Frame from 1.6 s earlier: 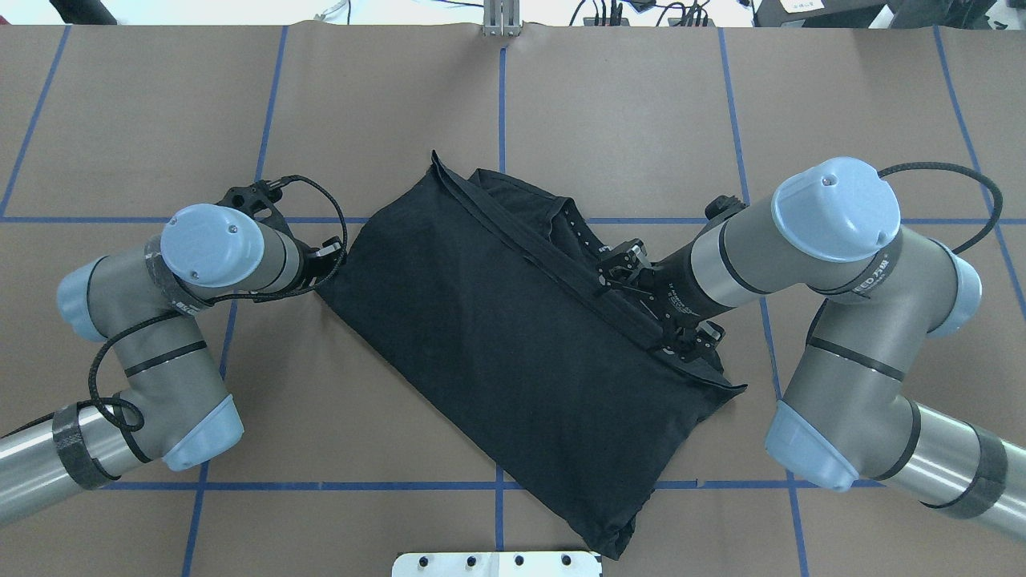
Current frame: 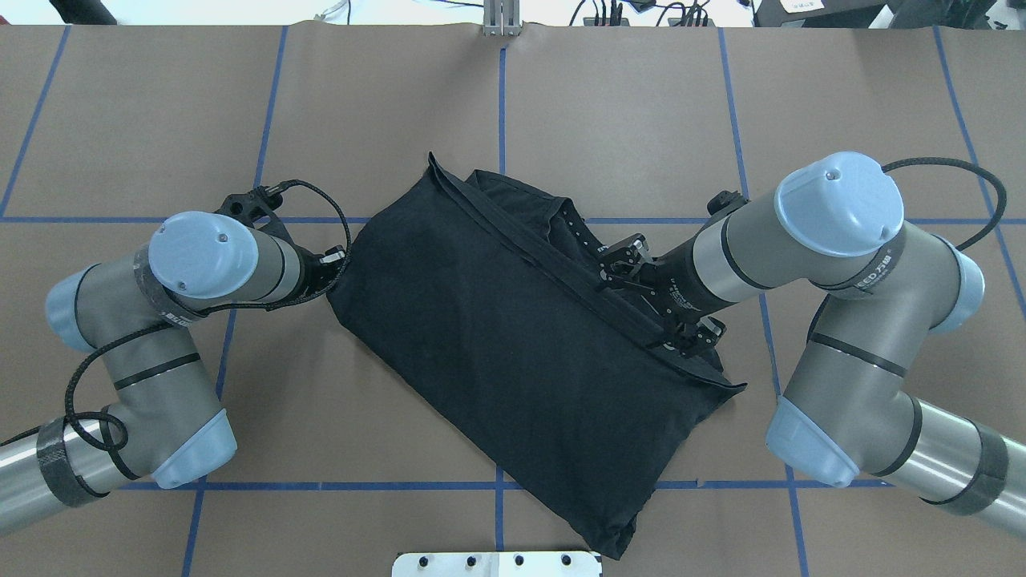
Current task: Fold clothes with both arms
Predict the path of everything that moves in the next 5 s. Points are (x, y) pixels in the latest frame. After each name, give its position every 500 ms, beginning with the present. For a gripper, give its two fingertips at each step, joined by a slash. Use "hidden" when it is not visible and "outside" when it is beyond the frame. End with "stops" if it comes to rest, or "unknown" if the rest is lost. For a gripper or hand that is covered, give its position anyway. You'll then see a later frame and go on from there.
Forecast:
black T-shirt: (529, 333) (515, 304) (502, 274) (491, 250) stops
robot's left gripper: (326, 269)/(327, 268) (329, 160)/(331, 159) (396, 83)/(397, 82) (420, 59)/(421, 58) (392, 44)/(414, 35) (329, 52)/(378, 28) (304, 93)/(352, 64) (301, 114)/(345, 78) (288, 133)/(332, 96) stops
robot's right gripper: (602, 287)/(650, 338) (606, 278)/(653, 329) (612, 266)/(658, 318) (614, 249)/(658, 301) (595, 257)/(639, 308) (558, 312)/(606, 356) (538, 366)/(601, 379) (533, 383)/(594, 369) (544, 392)/(587, 374) (565, 391)/(572, 388) (587, 379)/(587, 379)

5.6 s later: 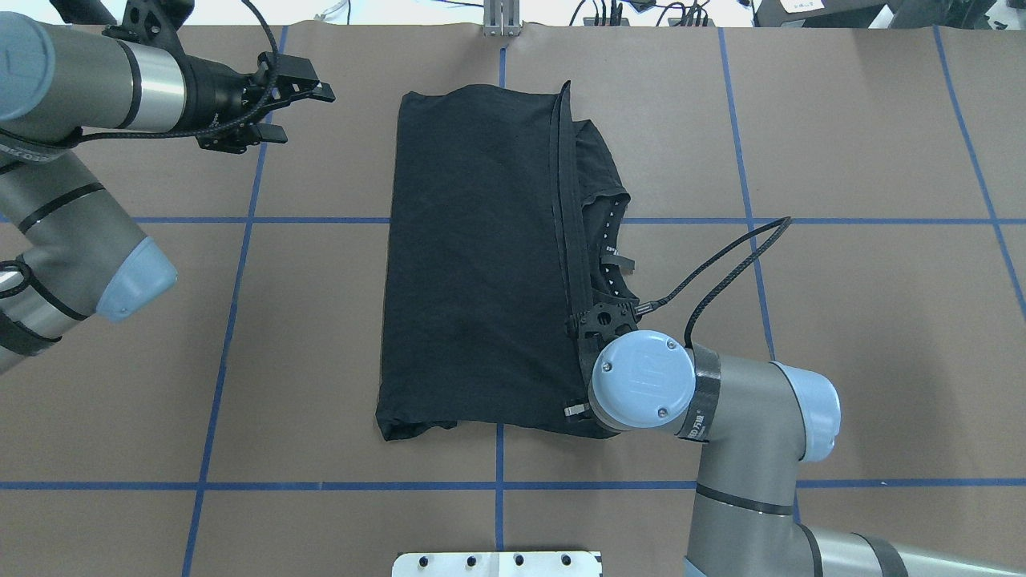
robot's right gripper: (609, 408)/(609, 408) (595, 400)/(625, 399) (581, 391)/(637, 400) (594, 395)/(642, 394) (611, 391)/(655, 386) (644, 383)/(689, 376) (597, 353)/(642, 347) (582, 339)/(626, 330) (593, 330)/(636, 319) (611, 313)/(654, 301) (584, 302)/(627, 290)

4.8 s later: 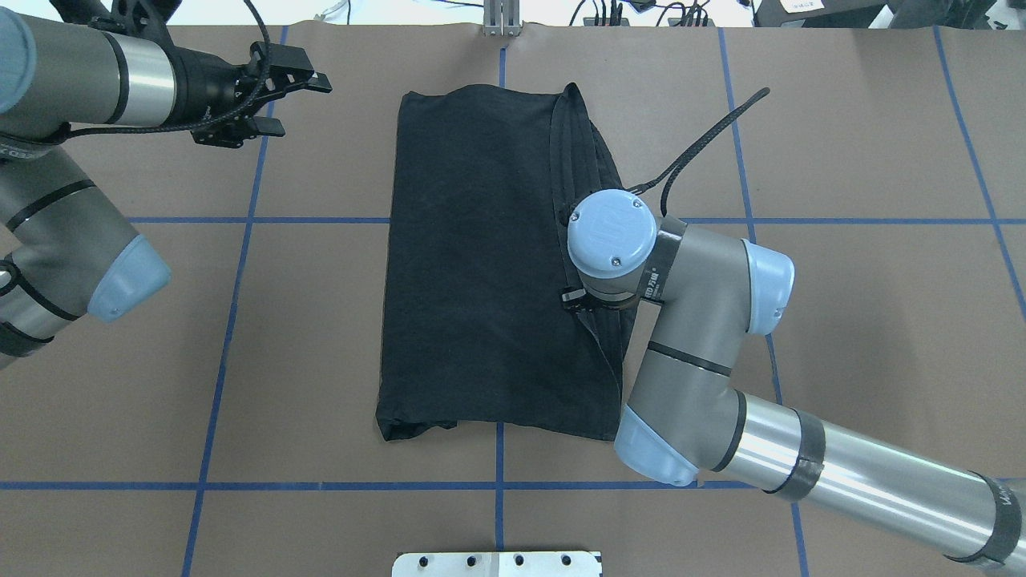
robot's right gripper: (598, 307)/(641, 294) (572, 304)/(614, 292) (574, 313)/(615, 300) (581, 317)/(622, 304) (601, 314)/(641, 300) (638, 303)/(679, 286) (586, 281)/(627, 266) (568, 273)/(607, 260) (594, 264)/(633, 249) (632, 248)/(671, 231) (608, 233)/(650, 221)

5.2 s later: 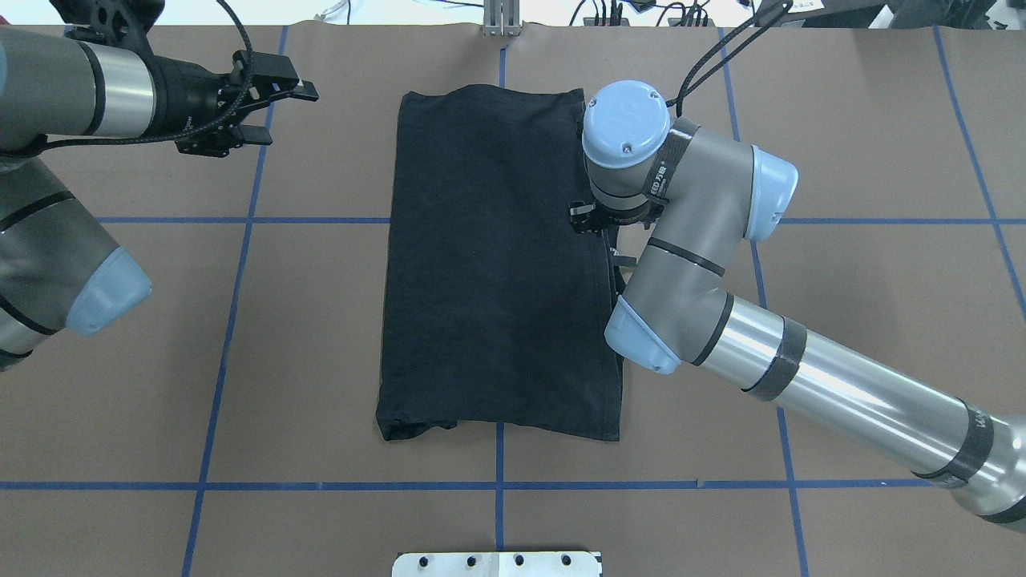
robot's right gripper: (601, 231)/(645, 225) (601, 246)/(644, 262) (583, 291)/(615, 326) (582, 331)/(613, 378) (580, 360)/(613, 409) (591, 369)/(623, 417) (596, 369)/(627, 414) (600, 363)/(629, 405) (602, 368)/(623, 398) (600, 368)/(621, 398) (605, 369)/(615, 383)

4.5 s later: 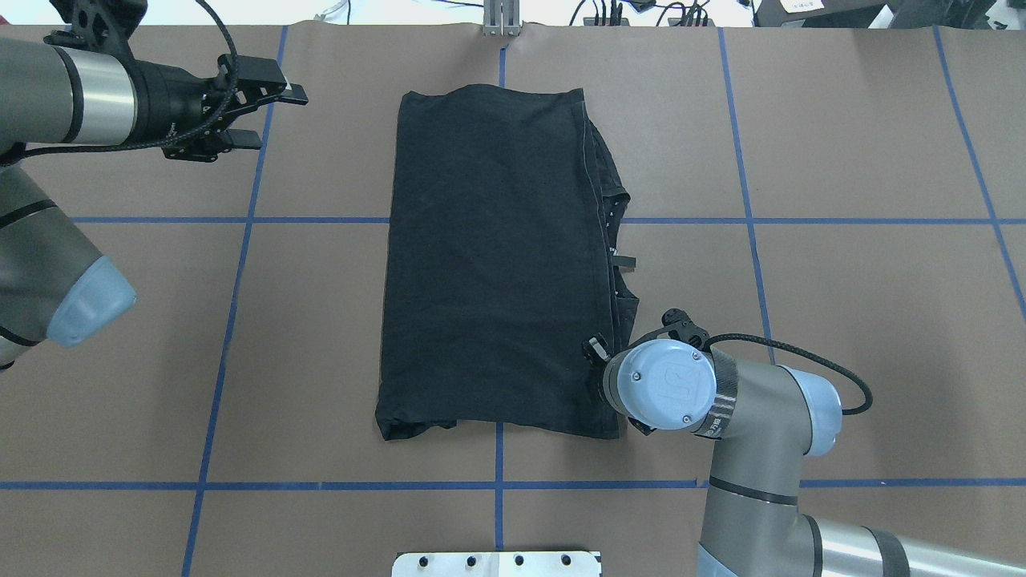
black T-shirt: (500, 264) (500, 264) (500, 264) (502, 264) (508, 270) (513, 276) stops
robot's left gripper: (261, 138)/(303, 98) (260, 138)/(302, 98) (260, 138)/(303, 98) (261, 138)/(303, 97) (279, 155)/(314, 105) (320, 260)/(353, 209) (343, 338)/(378, 292) (351, 397)/(387, 354) (365, 428)/(397, 391) (376, 433)/(404, 404) (385, 441)/(410, 416)
robot's right gripper: (600, 367)/(621, 397) (606, 369)/(615, 382) (608, 374)/(610, 376) (610, 368)/(612, 371) (617, 371)/(619, 373) (630, 383)/(631, 385) stops

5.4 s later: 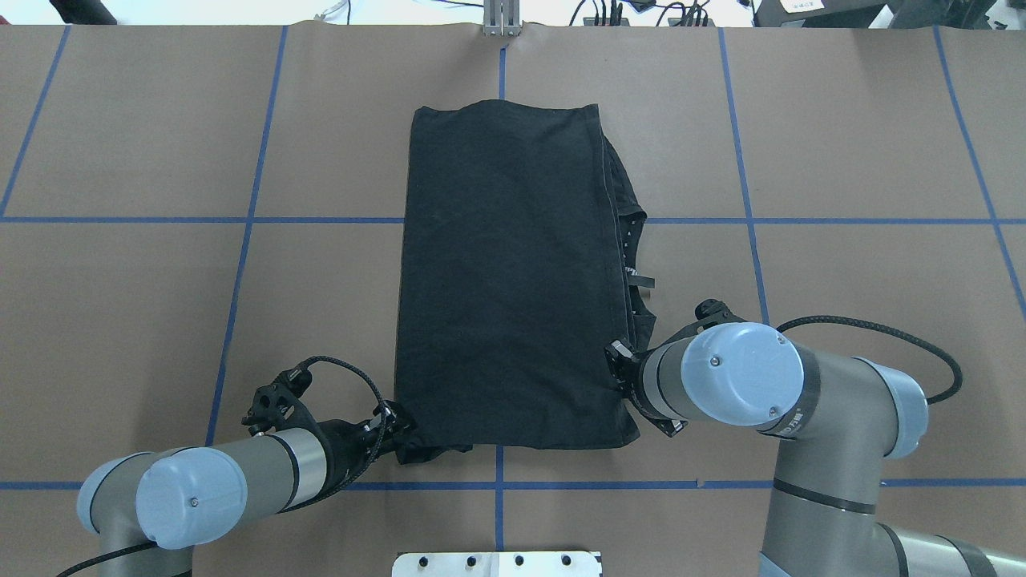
black T-shirt: (516, 282) (516, 282) (516, 282) (516, 282) (516, 282) (516, 282) (518, 295) (521, 308) (523, 320) (527, 316) (532, 265)
robot's left gripper: (390, 441)/(413, 418) (396, 437)/(410, 423) (388, 442)/(412, 419) (390, 441)/(410, 422) (392, 444)/(409, 428) (394, 453)/(409, 438) (405, 447)/(405, 446) (398, 453)/(399, 452) (384, 459)/(385, 458) (394, 348)/(394, 347) (393, 219)/(393, 218)
robot's right gripper: (624, 387)/(625, 390) (623, 387)/(625, 389) (623, 387)/(624, 389) (622, 387)/(624, 389) (622, 387)/(623, 389) (623, 387)/(624, 389) (622, 387)/(624, 389) (628, 387)/(630, 390) (647, 410)/(649, 413) (659, 352)/(661, 354) (650, 258)/(652, 261)

